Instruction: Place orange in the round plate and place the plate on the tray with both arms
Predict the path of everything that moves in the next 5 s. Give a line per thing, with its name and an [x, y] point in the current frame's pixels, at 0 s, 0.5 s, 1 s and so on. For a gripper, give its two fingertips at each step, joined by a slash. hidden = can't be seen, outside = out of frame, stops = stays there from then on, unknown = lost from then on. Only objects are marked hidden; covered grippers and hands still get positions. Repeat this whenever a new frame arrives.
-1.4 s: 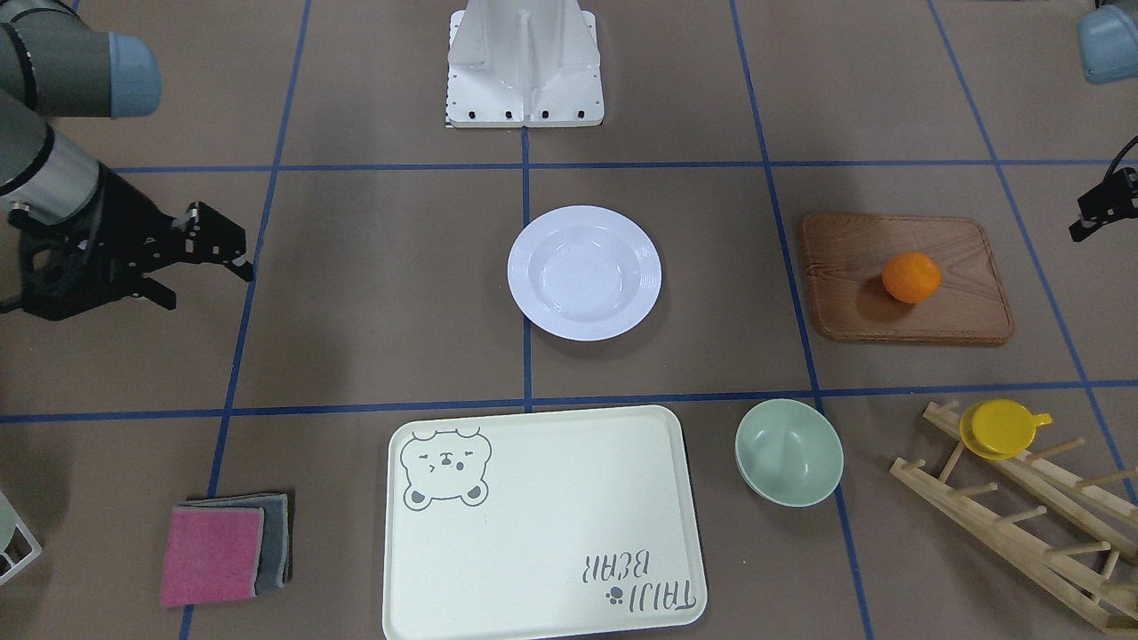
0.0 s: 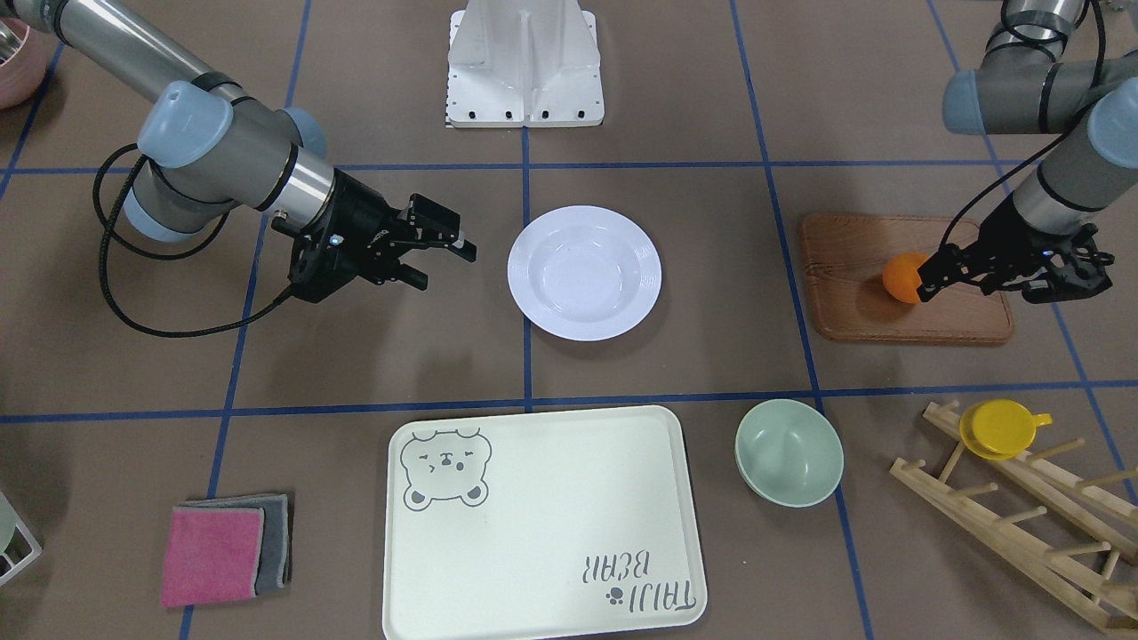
orange: [910, 277] [910, 277] [910, 277] [906, 277] [889, 275] [837, 269] [705, 254] [616, 248] [604, 261] [592, 274] [601, 280]
robot's left gripper: [982, 290]/[925, 295] [956, 298]/[902, 303] [946, 295]/[894, 300] [936, 287]/[884, 291] [922, 283]/[880, 287] [862, 276]/[815, 281] [699, 251]/[651, 259] [643, 242]/[593, 251] [647, 240]/[586, 249] [683, 239]/[620, 245] [695, 240]/[631, 246]
robot's right gripper: [473, 256]/[428, 283] [487, 250]/[442, 277] [490, 249]/[446, 276] [491, 248]/[447, 275] [494, 247]/[450, 273] [508, 243]/[470, 273] [528, 237]/[493, 264] [527, 246]/[494, 269] [538, 245]/[505, 269] [545, 246]/[516, 267] [560, 247]/[532, 268]

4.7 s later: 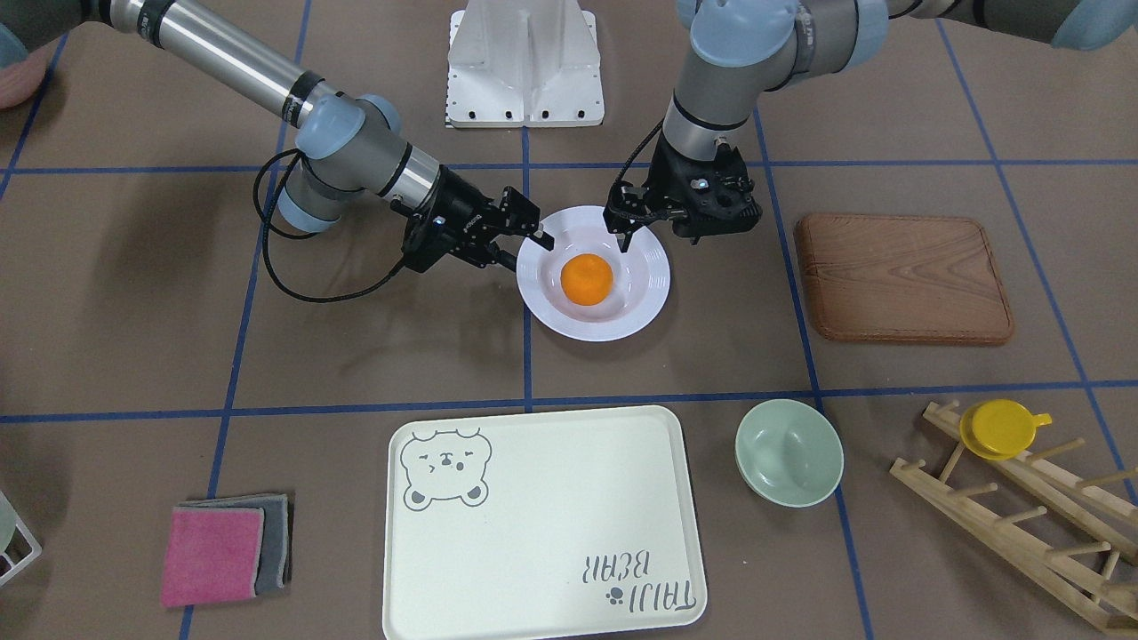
orange: [587, 279] [610, 280] [630, 277] [643, 265] [626, 337] [607, 412] [586, 467] [562, 499] [538, 531] [533, 525] [528, 519]
white round plate: [594, 272] [608, 269] [617, 268] [615, 272] [602, 331] [587, 392] [570, 440] [550, 471] [530, 502] stops
robot's left gripper: [690, 239]/[627, 245] [696, 240]/[632, 247] [704, 241]/[639, 246] [724, 239]/[658, 242] [784, 237]/[713, 235] [852, 248]/[777, 243] [886, 252]/[808, 246] [889, 252]/[811, 246] [888, 251]/[811, 244] [894, 251]/[817, 245] [953, 248]/[875, 241]
robot's right gripper: [551, 246]/[522, 268] [561, 248]/[535, 267] [553, 250]/[551, 252] [555, 246]/[554, 248] [553, 252]/[552, 253] [526, 318]/[525, 319] [516, 393]/[515, 393] [495, 427]/[494, 427] [494, 438]/[476, 436] [448, 406]/[401, 403] [314, 376]/[244, 380]

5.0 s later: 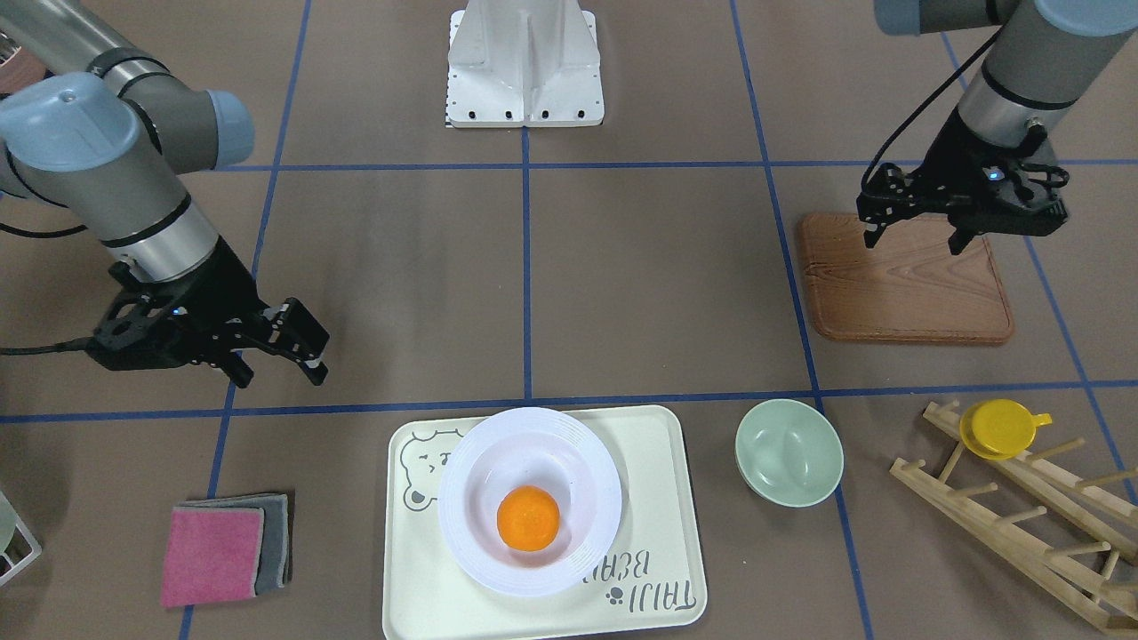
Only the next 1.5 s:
orange: [528, 519] [518, 516] [507, 513] [505, 512]
robot's left gripper: [948, 249]/[871, 241] [1066, 226]/[987, 215] outside/[1067, 200] outside/[1112, 225]
robot's right gripper: [321, 378]/[252, 381] [147, 346]/[56, 355] outside outside

